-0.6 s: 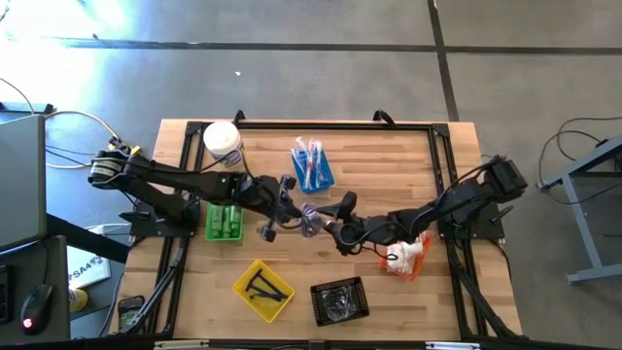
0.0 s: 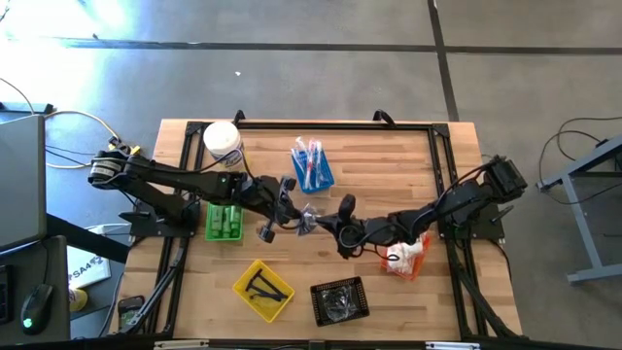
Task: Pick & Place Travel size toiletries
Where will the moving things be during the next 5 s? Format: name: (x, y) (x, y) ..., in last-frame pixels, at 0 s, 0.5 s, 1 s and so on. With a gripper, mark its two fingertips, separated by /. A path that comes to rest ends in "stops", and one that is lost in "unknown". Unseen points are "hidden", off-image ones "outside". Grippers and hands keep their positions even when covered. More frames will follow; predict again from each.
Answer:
clear plastic packet with dark item: (309, 220) (312, 219) (315, 219) (321, 219) (339, 260) (342, 287) (340, 297) (338, 303) stops
robot's left gripper: (302, 215)/(302, 215) (299, 216)/(293, 226) (276, 195)/(270, 219) (240, 163)/(241, 164) (235, 149)/(235, 149) (234, 144)/(234, 144) (235, 146)/(235, 146) (235, 146)/(235, 146) (246, 169)/(246, 169) (247, 169)/(247, 169) (256, 183)/(256, 183)
robot's right gripper: (316, 222)/(316, 221) (316, 222)/(316, 222) (320, 218)/(320, 218) (335, 214)/(335, 214) (351, 253)/(351, 253) (356, 287)/(356, 287) (354, 294)/(354, 292) (357, 302)/(352, 287) (364, 261)/(360, 250) (366, 203)/(366, 203) (373, 185)/(373, 184)

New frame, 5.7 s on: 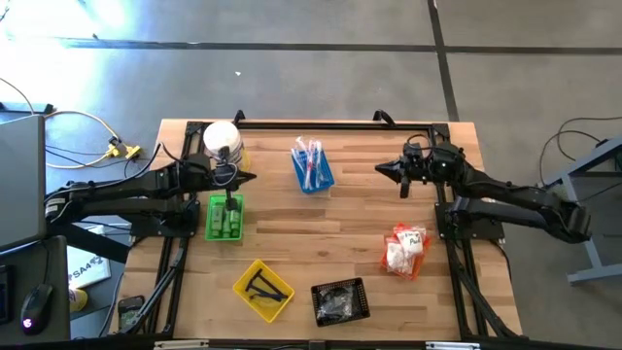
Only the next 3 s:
robot's left gripper: (256, 177)/(256, 177) (246, 171)/(246, 171) (236, 176)/(236, 176) (242, 184)/(242, 184) (249, 190)/(249, 190) (249, 198)/(249, 198) (248, 200)/(248, 200)
robot's right gripper: (374, 168)/(374, 168) (386, 165)/(386, 164) (405, 179)/(405, 178) (398, 172)/(398, 172) (391, 188)/(391, 188) (391, 203)/(391, 203) (393, 207)/(393, 207)

